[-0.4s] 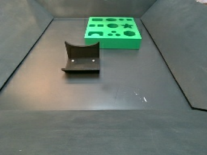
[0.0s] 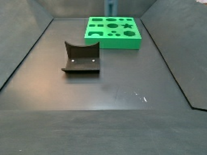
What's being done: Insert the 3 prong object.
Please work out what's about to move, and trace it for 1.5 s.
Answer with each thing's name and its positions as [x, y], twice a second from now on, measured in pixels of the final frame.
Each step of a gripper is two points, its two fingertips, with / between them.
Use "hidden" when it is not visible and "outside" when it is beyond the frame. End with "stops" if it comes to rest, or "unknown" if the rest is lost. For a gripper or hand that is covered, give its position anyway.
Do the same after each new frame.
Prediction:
blue three-prong peg: [111, 0] [114, 13] [117, 15] [114, 19]
robot gripper: outside [104, 4]/[125, 4] [108, 6]/[129, 6] [104, 12]/[124, 13]

